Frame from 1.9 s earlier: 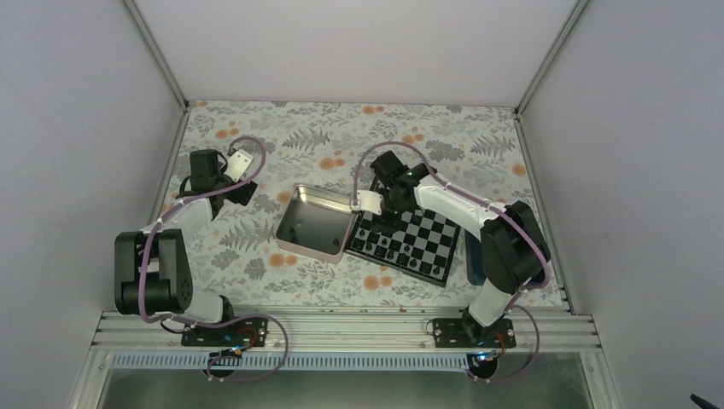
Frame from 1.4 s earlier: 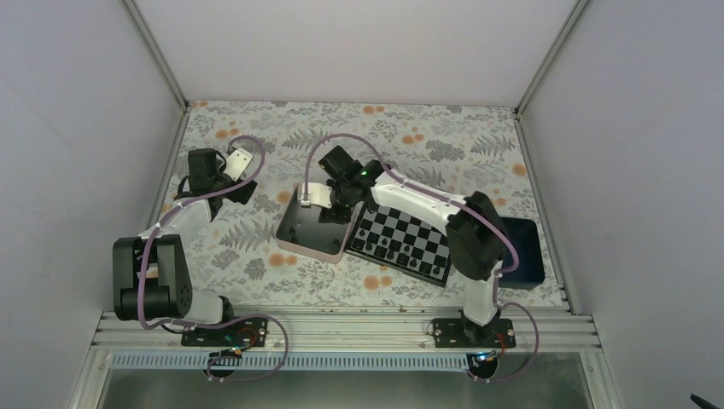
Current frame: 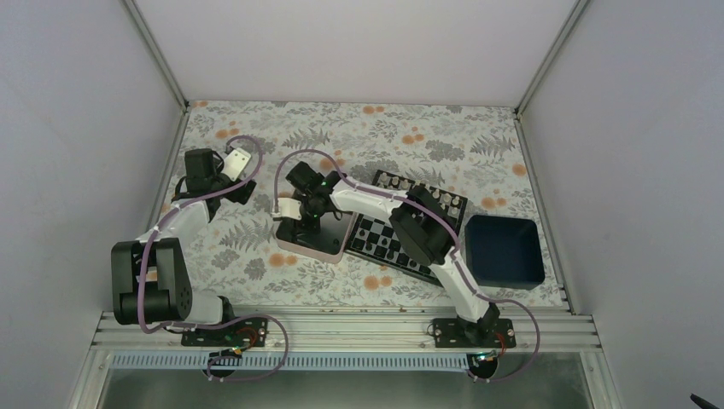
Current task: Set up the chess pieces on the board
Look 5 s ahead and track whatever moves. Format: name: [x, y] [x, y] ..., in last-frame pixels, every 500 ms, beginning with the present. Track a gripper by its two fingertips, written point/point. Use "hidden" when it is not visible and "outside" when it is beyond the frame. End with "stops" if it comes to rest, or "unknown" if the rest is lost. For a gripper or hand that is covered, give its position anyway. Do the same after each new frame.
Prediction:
robot's right gripper: [293, 234]/[294, 225] [291, 232]/[291, 229] [304, 218]/[304, 215] [397, 204]/[398, 201] [422, 244]/[423, 242] [417, 251]/[418, 249] [417, 255]/[418, 252] [416, 253]/[417, 250] [418, 255]/[420, 247] [412, 219]/[417, 204] [344, 215]/[346, 198]

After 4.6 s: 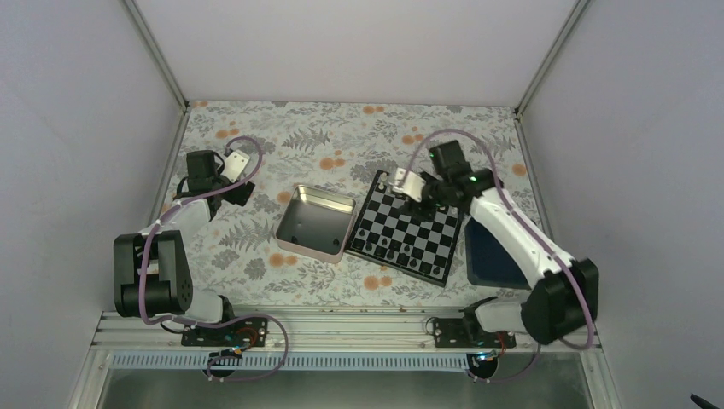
robot's right gripper: [397, 212]/[402, 195] [337, 219]/[339, 203] [330, 227]/[330, 211] [334, 245]/[336, 227] [338, 247]/[339, 234] [336, 239]/[336, 236] [375, 201]/[376, 199] [435, 239]/[437, 237] [430, 246]/[431, 243] [430, 250]/[431, 248] [430, 256]/[431, 253]

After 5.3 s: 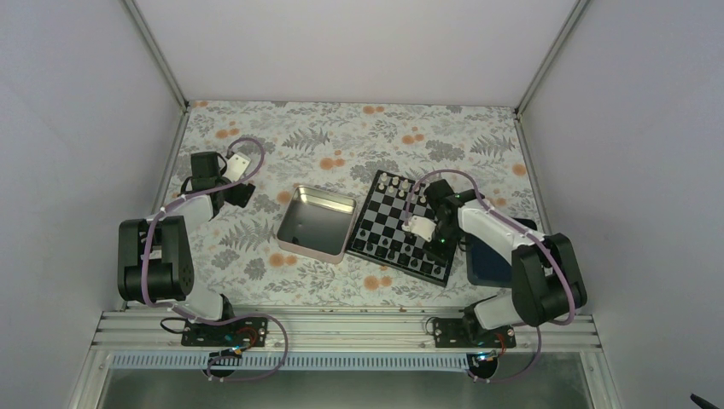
pink metal tin: [317, 224] [317, 224] [317, 224] [317, 224] [309, 223] [296, 221] [288, 222] [283, 224] [287, 222] [290, 217] [291, 212]
black chess pawn: [295, 240] [295, 240] [295, 240] [295, 240] [289, 240] [278, 241] [275, 244] [277, 249] hidden hidden hidden
robot's left gripper: [222, 170]/[250, 186] [223, 170]/[250, 186] [222, 168]/[250, 185] [241, 151]/[254, 163] [239, 192]/[239, 192] [234, 217]/[234, 217] [239, 241]/[239, 241] [251, 252]/[251, 252] [268, 258]/[268, 258] [288, 264]/[288, 264] [296, 264]/[296, 264]
robot's right gripper: [430, 258]/[432, 255] [429, 259]/[432, 254] [427, 247]/[434, 234] [382, 194]/[383, 191] [363, 211]/[364, 210] [343, 213]/[344, 211] [319, 205]/[319, 203] [304, 195]/[304, 194] [291, 191]/[292, 189] [285, 193]/[285, 192] [301, 171]/[301, 170]

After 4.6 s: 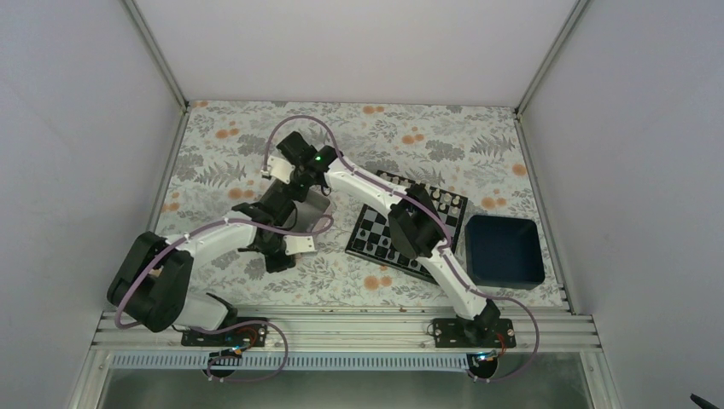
pink metal tin: [291, 216] [291, 210] [287, 212] [282, 215] [282, 230] [282, 243] [281, 242] [281, 241] [281, 241] [280, 239] [284, 216]
robot's left gripper: [293, 266]/[293, 266] [295, 263]/[295, 263] [300, 260]/[300, 260] [307, 265]/[307, 265] [314, 270]/[314, 270] [337, 246]/[337, 246] [289, 199]/[289, 199] [251, 188]/[251, 188] [249, 206]/[249, 206] [247, 220]/[247, 220] [247, 235]/[247, 235]
robot's right gripper: [287, 189]/[288, 188] [303, 166]/[303, 165] [294, 177]/[294, 176] [285, 184]/[285, 183] [278, 194]/[278, 193] [274, 188]/[275, 186] [308, 174]/[308, 173] [333, 236]/[334, 235] [325, 267]/[324, 266] [309, 258]/[309, 257] [322, 215]/[322, 214]

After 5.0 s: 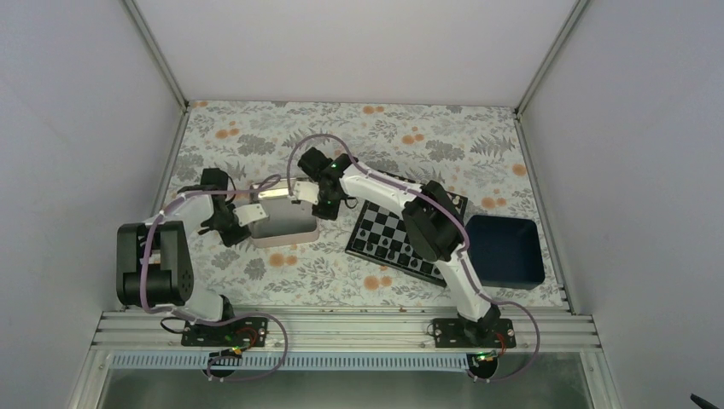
robot's left gripper: [248, 236]/[248, 236] [230, 227]/[236, 236] [188, 187]/[213, 208] [189, 188]/[214, 208] [190, 194]/[215, 214] [191, 196]/[215, 216] [192, 198]/[215, 218] [193, 199]/[216, 219] [193, 189]/[218, 209] [189, 171]/[218, 187] [190, 172]/[220, 185]
robot's right gripper: [322, 214]/[322, 213] [309, 187]/[312, 178] [300, 196]/[302, 182] [297, 198]/[300, 181] [294, 199]/[297, 185] [298, 196]/[300, 186] [300, 196]/[301, 194] [303, 191]/[303, 189] [344, 176]/[345, 174] [416, 209]/[417, 207] [445, 238]/[447, 235]

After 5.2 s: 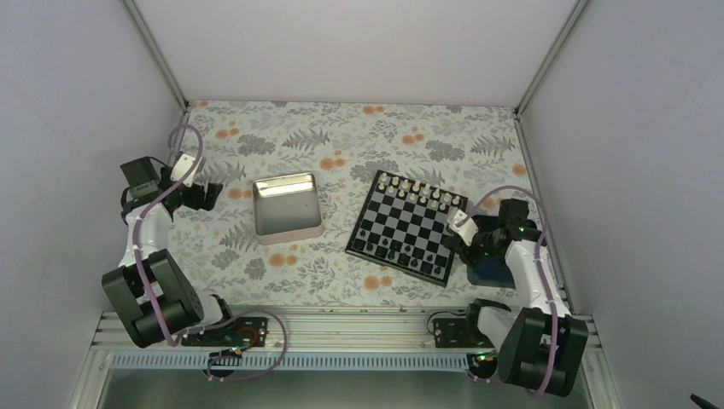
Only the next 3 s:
robot's right gripper: [445, 244]/[446, 242] [441, 258]/[442, 256] [440, 262]/[441, 259] [440, 258]/[441, 254] [439, 258]/[441, 254] [440, 257]/[448, 237] [446, 206]/[471, 174]

